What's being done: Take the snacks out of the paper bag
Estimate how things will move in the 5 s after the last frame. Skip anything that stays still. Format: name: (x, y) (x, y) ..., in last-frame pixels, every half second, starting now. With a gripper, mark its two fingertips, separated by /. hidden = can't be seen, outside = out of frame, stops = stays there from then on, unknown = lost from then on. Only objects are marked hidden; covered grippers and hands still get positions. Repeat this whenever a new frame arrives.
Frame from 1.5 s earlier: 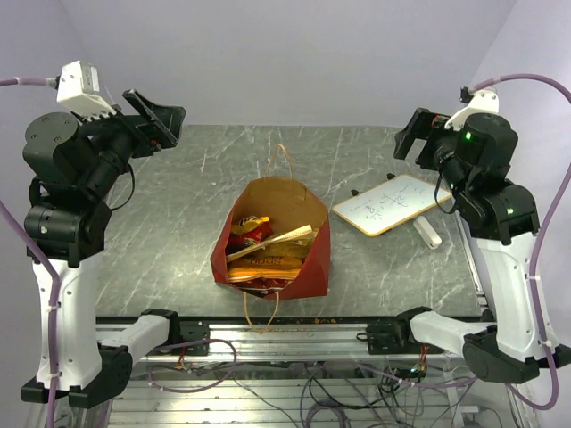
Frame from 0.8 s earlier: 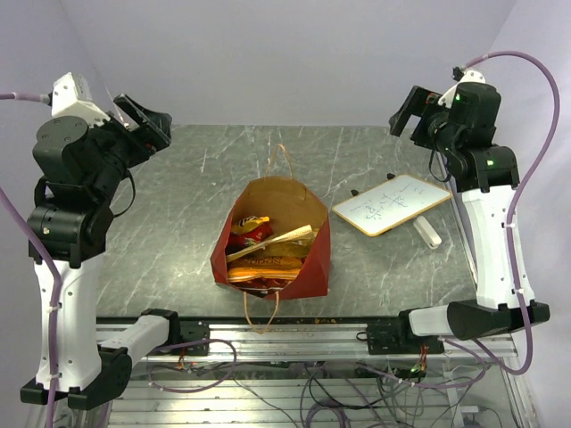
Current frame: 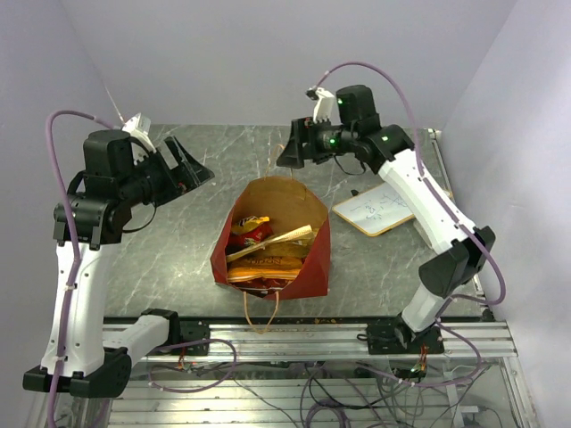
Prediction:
red paper bag: (274, 241) (277, 230) (280, 220) (288, 203) (288, 202) (288, 202) (288, 203) (285, 204) (266, 205) (240, 205) (227, 205)
gold and teal chip bag: (273, 245) (273, 234) (274, 222) (276, 201) (277, 200) (277, 201) (277, 201) (275, 200) (258, 192) (231, 196) (219, 198)
orange Kettle chip bag: (265, 268) (264, 255) (263, 242) (261, 217) (261, 216) (262, 217) (260, 216) (256, 213) (237, 200) (210, 200) (196, 201)
red Doritos bag: (265, 284) (261, 269) (256, 254) (251, 226) (251, 225) (252, 226) (252, 226) (247, 221) hidden hidden hidden
small red snack packet: (252, 236) (255, 223) (259, 210) (266, 187) (266, 186) (267, 187) (266, 187) (264, 187) hidden (244, 191) (244, 191)
small yellow snack packet: (250, 224) (257, 209) (263, 195) (277, 175) (277, 175) (277, 176) (276, 176) (276, 178) (272, 178) (258, 179) (252, 179)
robot's left gripper: (186, 186)/(212, 173) (193, 188)/(217, 176) (196, 187)/(219, 174) (201, 185)/(223, 169) (231, 216)/(245, 196) (238, 237)/(253, 219) (242, 235)/(247, 229) (234, 212)/(234, 212) (205, 180)/(205, 180) (176, 180)/(180, 177) (136, 194)/(161, 176)
robot's right gripper: (277, 162)/(297, 156) (273, 151)/(275, 151) (278, 135)/(279, 135) (313, 113)/(314, 113) (316, 116)/(316, 116) (315, 118)/(316, 118) (315, 121)/(316, 121) (318, 126)/(319, 126) (304, 140)/(305, 140) (286, 152)/(287, 152) (288, 157)/(289, 157)

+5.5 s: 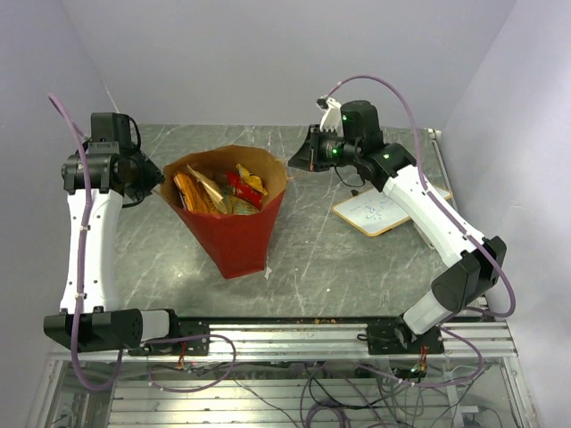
red paper bag: (227, 205) (227, 205) (232, 206) (256, 204) (268, 203) (279, 204) (279, 204) (281, 203) (283, 203) (286, 204) (288, 204)
gold and teal chip bag: (219, 198) (219, 198) (221, 197) (243, 194) (256, 195) (266, 195) (268, 196) (274, 191) (279, 182) (278, 153) (245, 134)
orange Kettle chip bag: (196, 201) (197, 201) (199, 200) (223, 196) (237, 196) (247, 196) (249, 199) (253, 197) (257, 196) (265, 193) (270, 192)
small red snack packet: (244, 191) (244, 191) (250, 189) (276, 186) (290, 186) (301, 186) (302, 187) (304, 186) (307, 185) (310, 187) (311, 189)
small yellow snack packet: (252, 179) (253, 179) (258, 179) (284, 177) (298, 179) (310, 180) (311, 181) (315, 181) (318, 180) (322, 183) (324, 185)
robot's left gripper: (150, 191)/(162, 181) (154, 184)/(160, 179) (153, 179)/(163, 170) (151, 184)/(175, 163) (228, 173)/(252, 162) (231, 177)/(254, 168) (253, 186)/(267, 181) (270, 186)/(270, 186) (281, 168)/(281, 168) (286, 135)/(286, 135) (263, 91)/(263, 91)
robot's right gripper: (289, 163)/(290, 163) (289, 166)/(290, 166) (298, 156)/(299, 156) (321, 143)/(322, 143) (334, 147)/(335, 147) (345, 149)/(346, 149) (348, 151)/(349, 151) (349, 151)/(350, 151) (354, 150)/(356, 150) stops

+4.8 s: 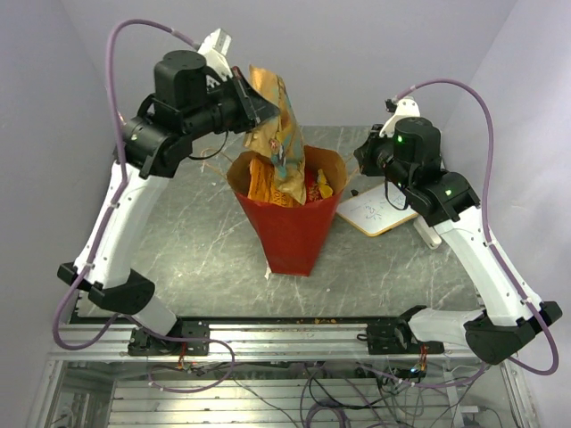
gold and teal chip bag: (277, 136) (190, 132) (148, 145) (157, 173) (168, 178) (183, 162) (194, 179) (203, 210) (199, 218) stops
orange Kettle chip bag: (269, 192) (271, 192) (273, 192) (274, 192) (274, 192) (276, 192) (277, 192) (277, 193) stops
robot's left gripper: (279, 109)/(279, 109) (202, 74)/(202, 74) (124, 126)/(124, 126) (151, 153)/(151, 153) (158, 134)/(158, 134) (164, 122)/(164, 122) (170, 179)/(170, 179) (180, 243)/(182, 235) (177, 275)/(185, 256) (171, 168)/(186, 148) (268, 159)/(293, 153)
robot's right gripper: (357, 150)/(358, 150) (358, 150)/(359, 150) (355, 150)/(356, 150) (355, 150)/(356, 150) (356, 150)/(357, 150) (355, 151)/(356, 151) (352, 153)/(353, 153) (347, 154)/(348, 154) (345, 153)/(346, 153) stops

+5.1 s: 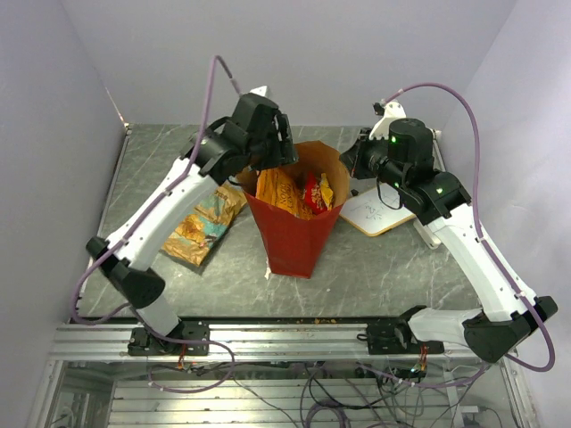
orange Kettle chip bag: (281, 194) (281, 195) (283, 197) (289, 194) (277, 158) (242, 126) (196, 161) (170, 179) (185, 164) (201, 150) (205, 163)
robot's left gripper: (270, 160)/(295, 155) (255, 177)/(281, 175) (259, 187)/(276, 186) (279, 179)/(279, 179) (288, 138)/(288, 138) (223, 62)/(223, 62) (138, 96)/(138, 96) (159, 148)/(159, 148) (187, 141)/(187, 141) (198, 129)/(198, 129) (199, 153)/(199, 153)

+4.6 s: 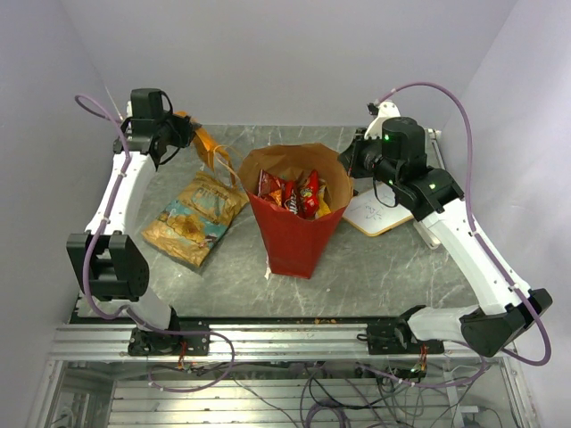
red paper bag: (294, 204) (294, 204) (294, 204) (294, 204) (294, 204) (289, 202) (285, 201) (288, 200) (301, 191) (309, 185) (285, 205)
gold and teal chip bag: (194, 219) (192, 221) (189, 222) (189, 223) (191, 225) (191, 225) (191, 225) (191, 225) (191, 225) (190, 225) (185, 228)
orange Kettle chip bag: (205, 145) (204, 169) (203, 192) (201, 201) (194, 212) (189, 217) (185, 222) stops
red Doritos bag: (280, 196) (280, 196) (280, 196) (280, 196) (280, 196) (278, 197) (277, 197) (278, 196) (285, 191) (289, 189) (279, 210)
small red snack packet: (310, 193) (310, 193) (310, 193) (310, 193) (310, 193) (307, 193) (305, 192) (306, 190) (310, 180) (308, 173) (276, 184)
small yellow snack packet: (322, 201) (322, 201) (322, 201) (322, 201) (322, 201) (320, 199) (319, 197) (320, 196) (324, 185) (323, 177) (292, 183)
robot's left gripper: (200, 126)/(200, 126) (195, 164)/(195, 164) (174, 189)/(174, 189) (165, 220)/(165, 220) (158, 238)/(158, 238) (136, 233)/(150, 207) (204, 167)/(221, 146) (209, 164)/(230, 146) (223, 164)/(225, 162) (244, 184)/(244, 184) (251, 234)/(251, 233)
robot's right gripper: (340, 156)/(341, 156) (340, 156)/(341, 156) (339, 157)/(340, 156) (340, 157)/(341, 156) (339, 157)/(340, 157) (320, 165)/(321, 165) (308, 153)/(309, 152) (322, 153)/(323, 152) (336, 146)/(337, 146) (360, 118)/(361, 117) (300, 179)/(300, 179)

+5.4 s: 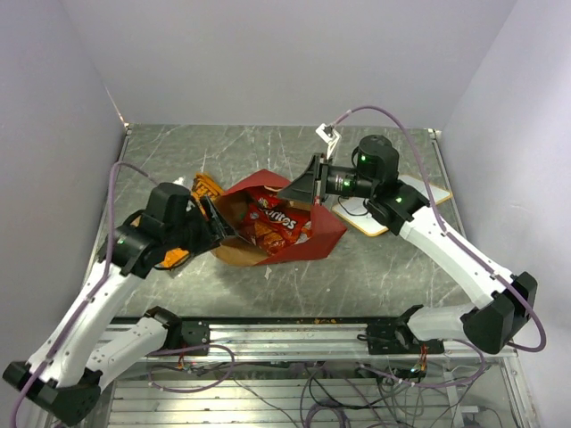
red paper bag: (277, 220) (279, 219) (280, 218) (284, 215) (287, 213) (289, 213) (286, 215) (289, 216) (289, 214) stops
red Doritos bag: (276, 226) (278, 225) (279, 224) (282, 220) (280, 215) (280, 211) (278, 215) (280, 215) (282, 214) (283, 209) (283, 205)
small red snack packet: (265, 198) (265, 197) (265, 196) (270, 194) (278, 189) (283, 187) (280, 193) (280, 193) (286, 193) (288, 188) (288, 184)
small yellow snack packet: (277, 191) (278, 189) (280, 188) (285, 187) (294, 186) (301, 186) (299, 191) (297, 189) (300, 189) (303, 189) (306, 188)
robot's left gripper: (219, 242)/(237, 232) (234, 225)/(242, 221) (244, 236)/(259, 235) (241, 227)/(267, 229) (240, 214)/(265, 217) (250, 215)/(268, 215) (258, 205)/(265, 204) (256, 208)/(273, 205) (258, 200)/(277, 196) (275, 195)/(275, 195) (274, 174)/(274, 174)
robot's right gripper: (278, 194)/(278, 194) (285, 178)/(286, 178) (288, 171)/(289, 171) (294, 172)/(295, 172) (296, 172)/(297, 172) (297, 174)/(298, 174) (304, 191)/(304, 190) (299, 182)/(300, 182) (299, 182)/(300, 182) (302, 177)/(303, 177) (317, 170)/(317, 170)

